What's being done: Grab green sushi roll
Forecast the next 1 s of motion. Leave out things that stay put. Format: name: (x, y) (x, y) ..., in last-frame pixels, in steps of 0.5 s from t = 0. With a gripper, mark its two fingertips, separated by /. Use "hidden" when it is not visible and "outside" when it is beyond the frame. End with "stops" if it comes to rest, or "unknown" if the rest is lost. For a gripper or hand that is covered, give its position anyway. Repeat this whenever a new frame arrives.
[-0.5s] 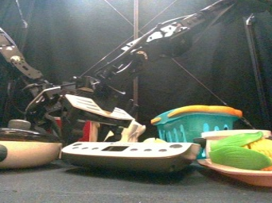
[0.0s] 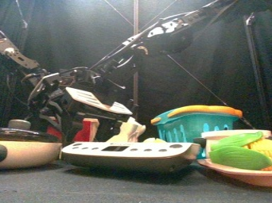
left gripper: (63, 135)/(72, 127) (62, 126)/(74, 119) (68, 116)/(79, 110)
right gripper: (71, 140)/(97, 142) (68, 140)/(95, 142) (69, 142)/(92, 143)

